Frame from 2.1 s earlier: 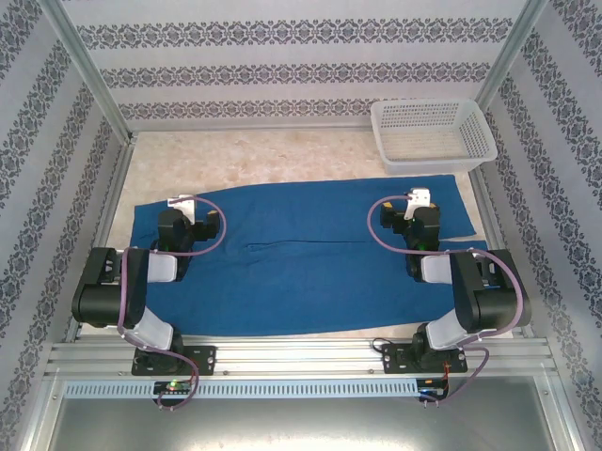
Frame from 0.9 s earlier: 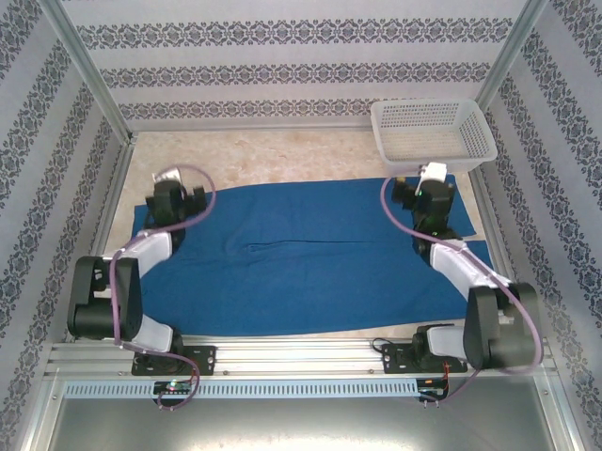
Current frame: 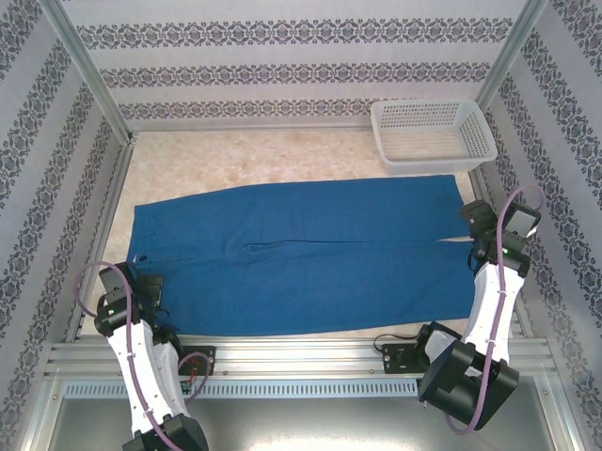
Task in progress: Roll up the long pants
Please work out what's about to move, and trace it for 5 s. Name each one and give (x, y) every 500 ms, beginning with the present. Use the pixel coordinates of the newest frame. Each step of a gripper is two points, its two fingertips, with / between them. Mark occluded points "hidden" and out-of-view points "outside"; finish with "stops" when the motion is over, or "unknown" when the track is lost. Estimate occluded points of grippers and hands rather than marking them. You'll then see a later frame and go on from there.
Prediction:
blue long pants: (301, 256) (301, 256) (301, 256) (301, 256) (301, 256) (301, 255) (303, 251) (304, 240) (306, 227) (307, 214) (307, 206)
robot's left gripper: (151, 322)/(156, 286) (127, 327)/(129, 290) (119, 336)/(125, 302) (130, 321)/(131, 315) (130, 317)/(130, 317) (130, 316)/(130, 316) (131, 312)/(131, 312) (126, 279)/(126, 279) (120, 250)/(120, 250) (124, 204)/(124, 204) (132, 188)/(132, 188)
robot's right gripper: (471, 211)/(487, 242) (468, 212)/(480, 244) (470, 214)/(482, 247) (482, 254)/(483, 290) (469, 286)/(469, 316) (467, 301)/(468, 320) (473, 302)/(473, 303) (485, 266)/(485, 267) (479, 214)/(480, 215) (463, 184)/(463, 185) (452, 162)/(452, 162)

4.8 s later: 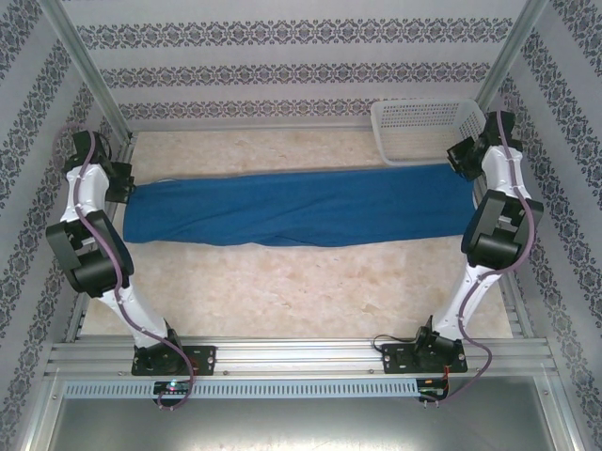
blue long pants: (307, 206) (308, 206) (307, 207) (306, 208) (303, 217) (299, 226) (298, 229) (298, 229) (299, 230) (324, 223) (316, 219)
robot's left gripper: (129, 188)/(129, 188) (132, 189)/(133, 188) (130, 190)/(133, 182) (175, 221)/(175, 221) (158, 229)/(158, 229) (143, 243)/(148, 234) (139, 234)/(155, 203) (141, 236)/(157, 206) (141, 236)/(157, 206) (139, 231)/(155, 201) (137, 231)/(154, 200)
robot's right gripper: (454, 163)/(454, 163) (452, 163)/(452, 163) (454, 164)/(461, 170) (423, 200)/(423, 201) (415, 212)/(416, 213) (409, 207)/(431, 218) (440, 188)/(469, 199) (436, 218)/(458, 226) (437, 221)/(438, 221) (488, 160)/(490, 161) (328, 165)/(330, 166)

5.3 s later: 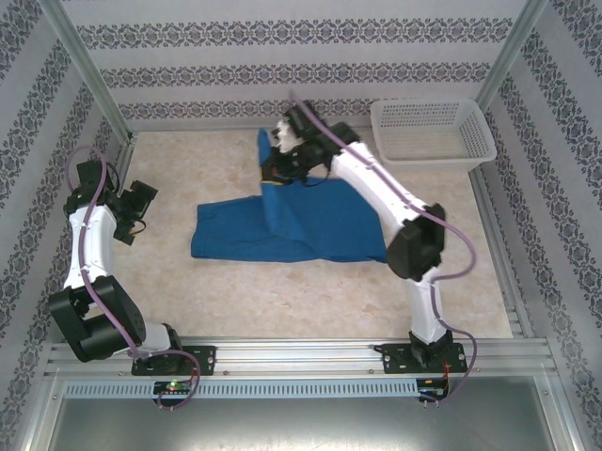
blue long pants: (294, 219) (271, 226) (269, 230) (269, 230) (268, 228) (267, 229) (267, 228) (264, 223) stops
robot's left gripper: (137, 230)/(153, 198) (138, 229)/(154, 198) (138, 229)/(155, 198) (199, 210)/(199, 210) (221, 229)/(221, 229) (229, 202)/(229, 202) (273, 179)/(273, 179) (217, 166)/(249, 153) (180, 237)/(209, 216) (180, 235)/(208, 214) (200, 216)/(210, 208)
robot's right gripper: (263, 180)/(265, 181) (215, 205)/(216, 206) (187, 225)/(211, 235) (294, 199)/(295, 199) (316, 201)/(316, 201) (307, 244)/(308, 244) (268, 269)/(268, 269) (252, 266)/(274, 238) (261, 303)/(270, 270) (263, 295)/(268, 273) (260, 284)/(260, 283)

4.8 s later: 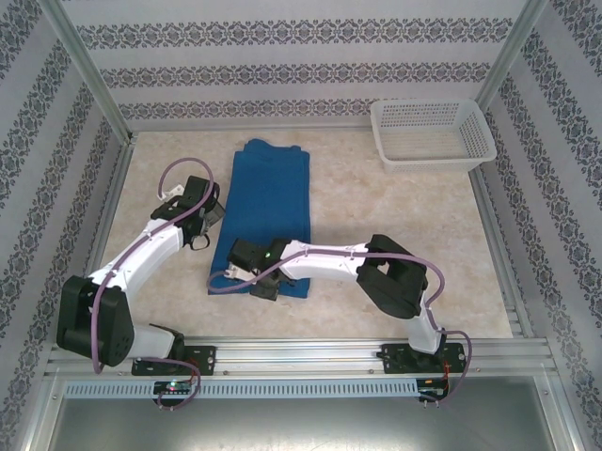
blue long pants: (264, 223) (262, 224) (262, 211) (264, 209) (265, 208) (265, 209) (265, 205) (265, 201) stops
robot's left gripper: (184, 230)/(211, 210) (205, 205)/(205, 204) (191, 234)/(205, 217) (200, 268)/(217, 238) (211, 245)/(211, 244) (211, 240)/(212, 239) (211, 240)/(212, 239) (210, 229)/(211, 227) (211, 228)/(212, 227) (196, 248)/(208, 231) (202, 220)/(202, 220)
robot's right gripper: (265, 285)/(265, 284) (257, 280)/(257, 279) (256, 265)/(257, 265) (255, 260)/(256, 259) (254, 260)/(255, 260) (261, 271)/(278, 250) (275, 283)/(282, 266) (276, 262)/(277, 260) (274, 259)/(275, 259) (273, 246)/(274, 246) (276, 247)/(277, 247)

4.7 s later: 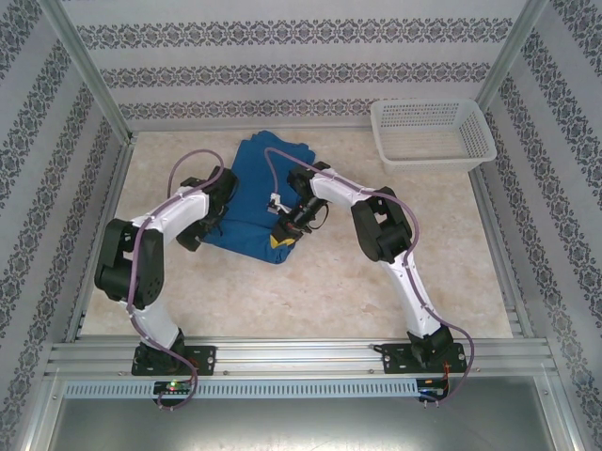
blue long pants: (262, 198) (263, 198) (263, 197) (263, 197) (263, 197) (265, 195) (268, 192) (269, 191) stops
robot's left gripper: (189, 241)/(209, 217) (212, 236)/(212, 236) (211, 242)/(212, 240) (198, 278)/(213, 258) (200, 265)/(218, 237) (203, 258)/(219, 229) (213, 232)/(223, 213) (221, 211)/(222, 209) (210, 209)/(211, 206) stops
robot's right gripper: (276, 247)/(277, 247) (276, 247)/(277, 247) (277, 246)/(278, 246) (277, 245)/(278, 245) (277, 245)/(278, 245) (276, 246)/(277, 246) (274, 245)/(275, 245) (271, 244)/(281, 245) (253, 251)/(277, 226) (260, 262)/(269, 238) (268, 240)/(269, 238)

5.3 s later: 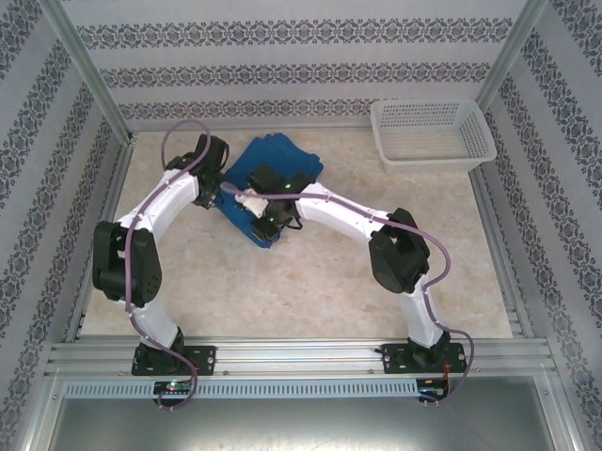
blue long pants: (268, 186) (263, 191) (262, 192) (260, 189) (256, 189) (258, 188) (265, 186) (267, 183) (270, 179) (272, 180) (274, 182)
robot's left gripper: (207, 194)/(208, 191) (222, 196)/(223, 195) (222, 203)/(224, 202) (219, 202)/(221, 201) (213, 200)/(215, 199) (219, 198)/(221, 197) (226, 196)/(228, 195) (228, 196)/(230, 195) (228, 193)/(242, 183) (210, 180)/(236, 161) (213, 215)/(238, 194)
robot's right gripper: (262, 234)/(263, 232) (258, 241)/(259, 241) (275, 252)/(294, 244) (247, 260)/(265, 232) (247, 259)/(260, 231) (266, 280)/(272, 252) (247, 262)/(253, 234) (253, 240)/(255, 230) (262, 230)/(262, 228) (267, 227)/(269, 225) (266, 211)/(268, 210)

